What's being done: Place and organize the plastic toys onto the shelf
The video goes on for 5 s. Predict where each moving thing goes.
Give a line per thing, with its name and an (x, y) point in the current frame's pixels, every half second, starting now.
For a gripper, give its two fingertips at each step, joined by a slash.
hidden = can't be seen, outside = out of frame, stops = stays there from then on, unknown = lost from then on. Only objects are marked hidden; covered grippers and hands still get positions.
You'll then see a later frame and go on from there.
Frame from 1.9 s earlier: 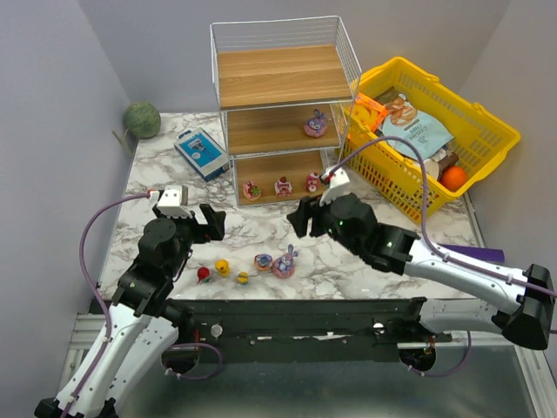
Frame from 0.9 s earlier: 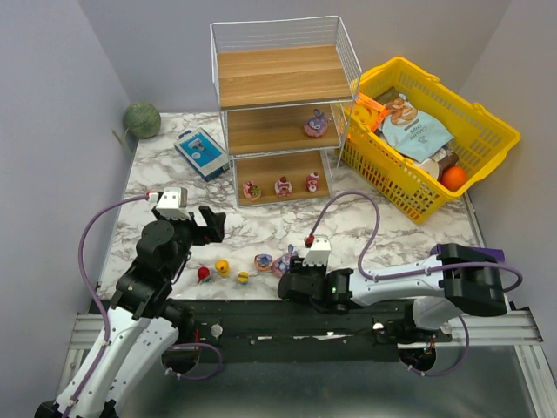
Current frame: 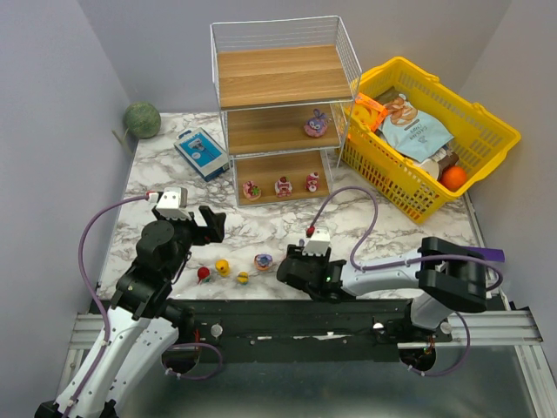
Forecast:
purple bunny toy on pink donut: (297, 258) hidden (319, 250) hidden hidden hidden hidden (295, 145) hidden hidden hidden
robot's right gripper: (288, 263)/(310, 264) (307, 260)/(328, 261) (309, 262)/(333, 264) (302, 258)/(327, 263) (308, 251)/(330, 257) (311, 251)/(331, 254) (293, 220)/(315, 218) (279, 157)/(303, 152) (268, 145)/(290, 138) (269, 139)/(290, 133) (269, 137)/(290, 131)

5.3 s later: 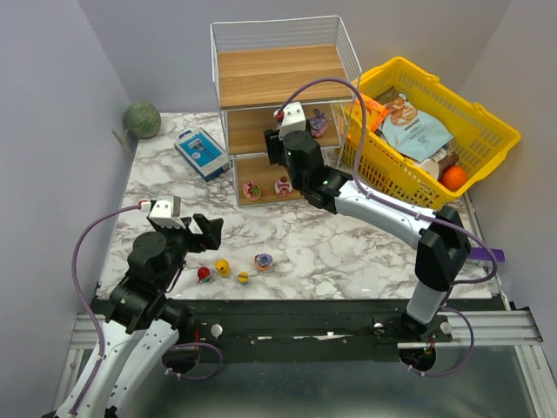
robot's right gripper: (273, 140)/(294, 135) (272, 139)/(294, 133) (272, 138)/(294, 133) (270, 138)/(295, 132) (269, 135)/(296, 128) (280, 135)/(310, 128) (312, 223)/(325, 218) (277, 294)/(291, 287) (252, 289)/(274, 281) (252, 271)/(273, 267) (256, 261)/(272, 259)

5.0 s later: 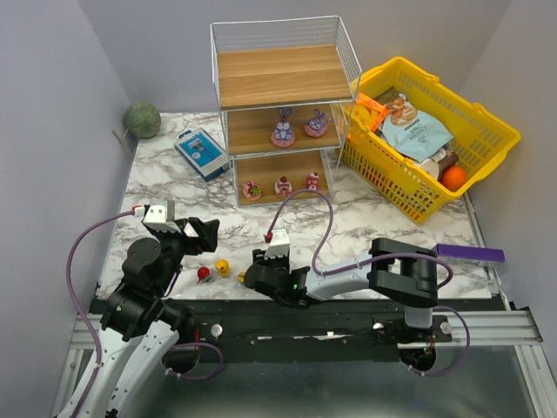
robot's right gripper: (256, 261)/(272, 259) (261, 257)/(277, 254) (254, 219)/(271, 214) (246, 158)/(264, 153) (235, 156)/(252, 150) (236, 149)/(253, 143) (234, 147)/(251, 142) (238, 152)/(255, 147) (238, 150)/(255, 146) (237, 148)/(256, 143) (238, 145)/(253, 142)

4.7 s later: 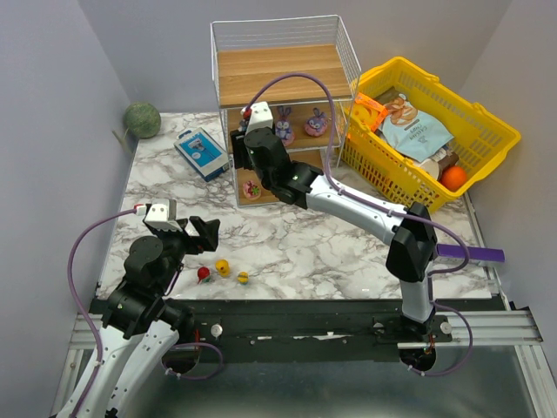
robot's right gripper: (236, 147)/(256, 142) (237, 145)/(251, 141) (238, 141)/(250, 139) (234, 141)/(254, 138) (238, 146)/(259, 141) (253, 155)/(274, 148) (288, 229)/(308, 222) (266, 296)/(273, 291) (242, 295)/(242, 295) (238, 289)/(238, 289) (243, 282)/(243, 282)

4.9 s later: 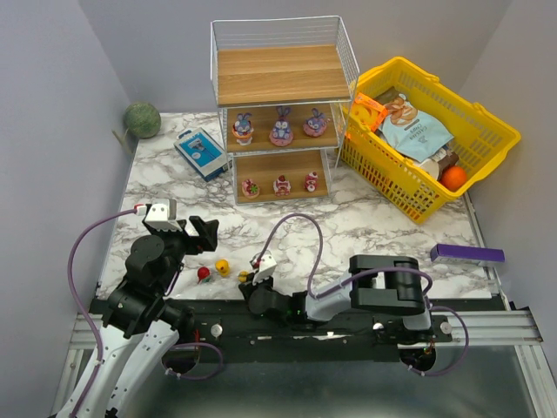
yellow-haired figurine in teal dress: (245, 278) (247, 271) (247, 269) (247, 269) (249, 265) hidden hidden hidden (305, 128) (298, 104) (289, 92)
robot's right gripper: (241, 284)/(241, 284) (246, 275)/(246, 275) (237, 287)/(253, 280) (236, 278)/(253, 274) (245, 270)/(260, 266) (235, 267)/(249, 263) (238, 265)/(248, 263) (258, 242)/(268, 237) (281, 152)/(293, 146) (284, 105)/(295, 96) (276, 94)/(284, 84)

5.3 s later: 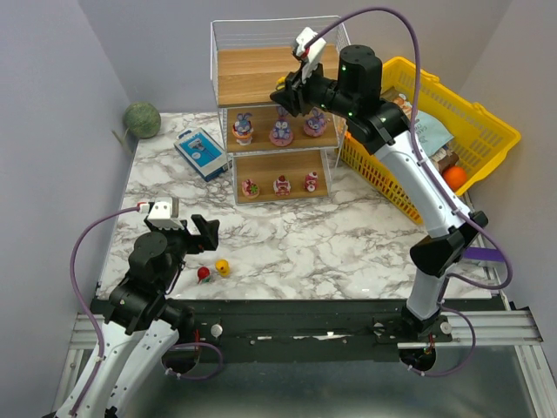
yellow-haired figurine in teal dress: (284, 89) (286, 80) (286, 81) (286, 80) (284, 78) stops
robot's right gripper: (271, 96)/(279, 86) (272, 86)/(281, 79) (274, 86)/(283, 80) (274, 86)/(283, 80) (271, 85)/(281, 78) (268, 90)/(286, 77) (274, 102)/(292, 85) (293, 105)/(313, 89) (304, 191)/(322, 177) (257, 266)/(275, 245) (231, 291)/(248, 270)

